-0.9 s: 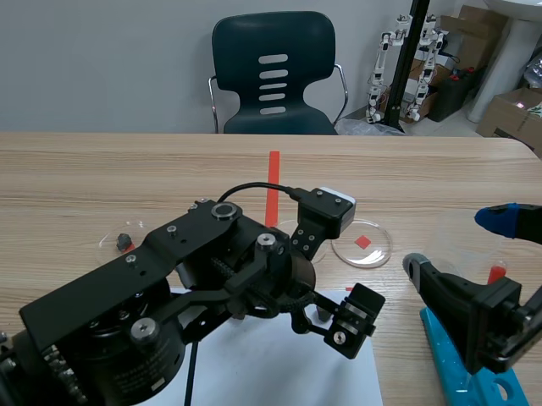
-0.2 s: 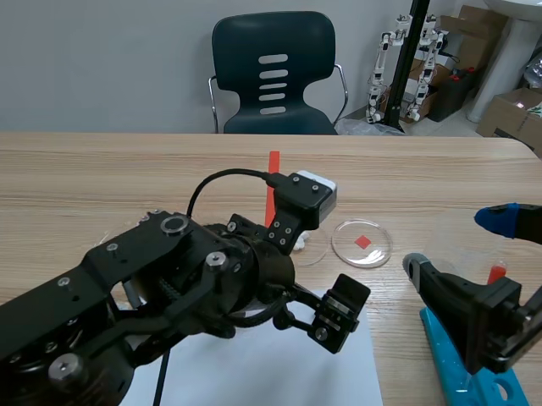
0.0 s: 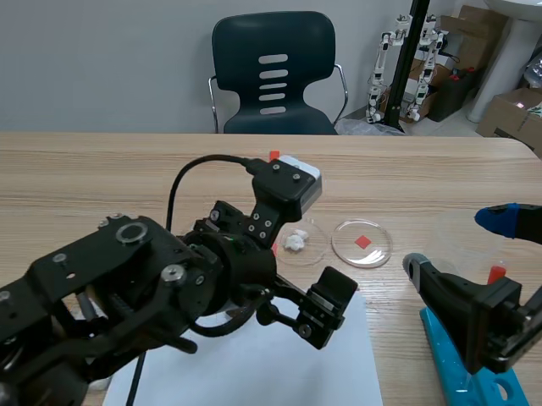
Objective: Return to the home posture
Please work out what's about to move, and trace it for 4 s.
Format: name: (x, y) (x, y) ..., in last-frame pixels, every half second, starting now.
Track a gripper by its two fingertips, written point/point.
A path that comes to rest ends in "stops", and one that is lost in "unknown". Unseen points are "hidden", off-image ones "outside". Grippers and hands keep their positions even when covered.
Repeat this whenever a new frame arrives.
robot's left gripper: (271, 246)/(334, 281) (131, 169)/(204, 201) (54, 204)/(145, 242) (50, 243)/(141, 279) stops

